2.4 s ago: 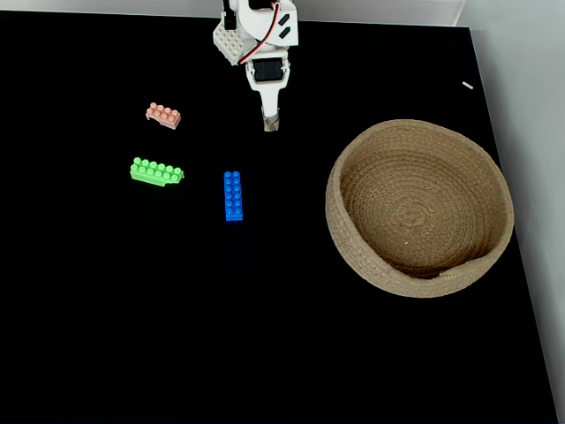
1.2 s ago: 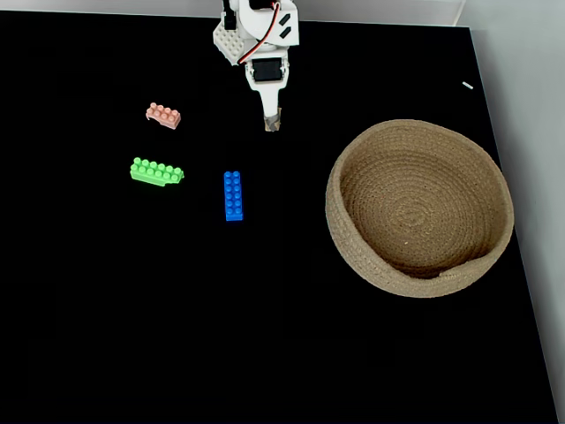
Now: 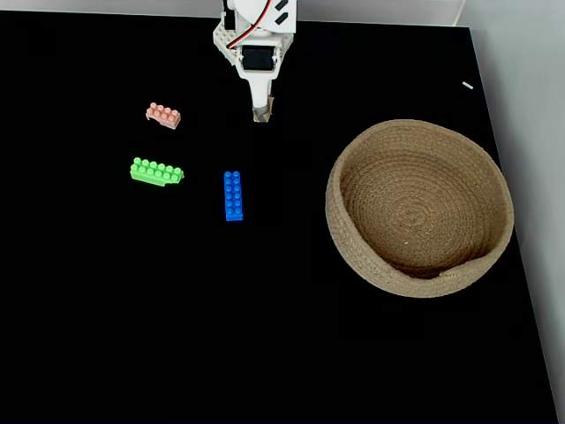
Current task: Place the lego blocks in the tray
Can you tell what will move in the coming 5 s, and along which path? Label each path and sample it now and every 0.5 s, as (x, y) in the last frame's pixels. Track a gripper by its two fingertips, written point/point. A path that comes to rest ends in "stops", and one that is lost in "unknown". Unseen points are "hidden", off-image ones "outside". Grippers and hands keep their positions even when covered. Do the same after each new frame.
blue lego block: (233, 196) (233, 196) (233, 196) (233, 196) (233, 196) (233, 196) (232, 196) (230, 192) (265, 168) (378, 132) (419, 198)
white robot gripper: (260, 121)/(266, 115) (235, 150)/(241, 145) (216, 176)/(220, 168) (215, 196)/(207, 177) (223, 185)/(206, 170) (251, 187)/(218, 170) (250, 196)/(218, 181) (247, 190)/(227, 177) (285, 170)/(267, 154) (400, 134)/(382, 118) (441, 161)/(418, 144)

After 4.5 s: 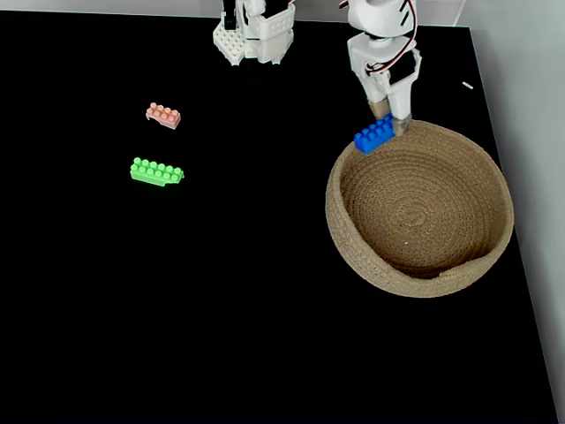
blue lego block: (378, 132) (419, 198) (422, 201) stops
green lego block: (156, 172) (156, 172) (156, 172) (156, 172) (156, 172) (156, 172) (161, 167) (209, 169) (268, 177) (316, 186) (365, 196)
white robot gripper: (400, 134)/(382, 118) (441, 161)/(418, 144) (359, 187)/(347, 166) (200, 190)/(219, 162) (166, 189)/(188, 159) (132, 187)/(156, 157) (142, 180)/(160, 156) (192, 180)/(207, 158) (258, 184)/(266, 162) (316, 189)/(316, 168) (375, 193)/(365, 174)

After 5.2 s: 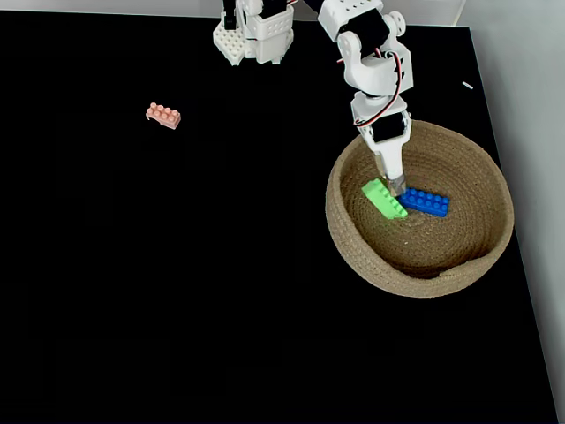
green lego block: (384, 200) (369, 178) stops
pink lego block: (163, 116) (163, 116) (163, 116) (163, 116) (163, 116) (204, 119) (255, 123) (309, 135) (364, 153) (393, 170) (383, 188)
white robot gripper: (398, 194)/(385, 176) (328, 193)/(322, 169) (186, 170)/(202, 142) (150, 132)/(170, 102) (146, 132)/(165, 105) (193, 133)/(205, 111) (252, 134)/(257, 117) (313, 146)/(310, 130) (375, 164)/(364, 146) (406, 178)/(398, 158) (393, 184)/(403, 163)

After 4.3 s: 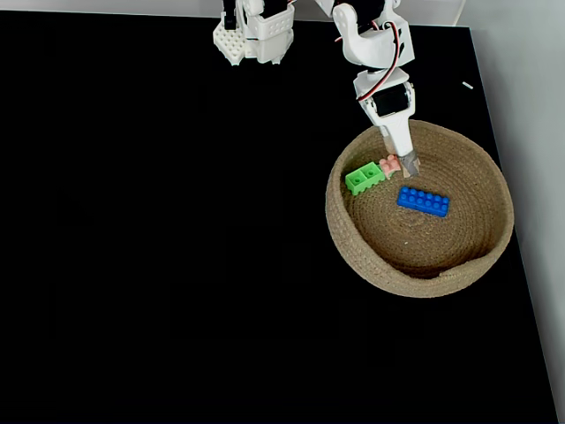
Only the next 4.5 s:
pink lego block: (397, 163) (387, 181) (378, 198) (371, 215) stops
white robot gripper: (411, 175)/(396, 156) (398, 182)/(401, 161) (386, 189)/(406, 167) (371, 184)/(398, 164) (334, 143)/(342, 135) (285, 139)/(286, 133) (272, 138)/(269, 134) stops

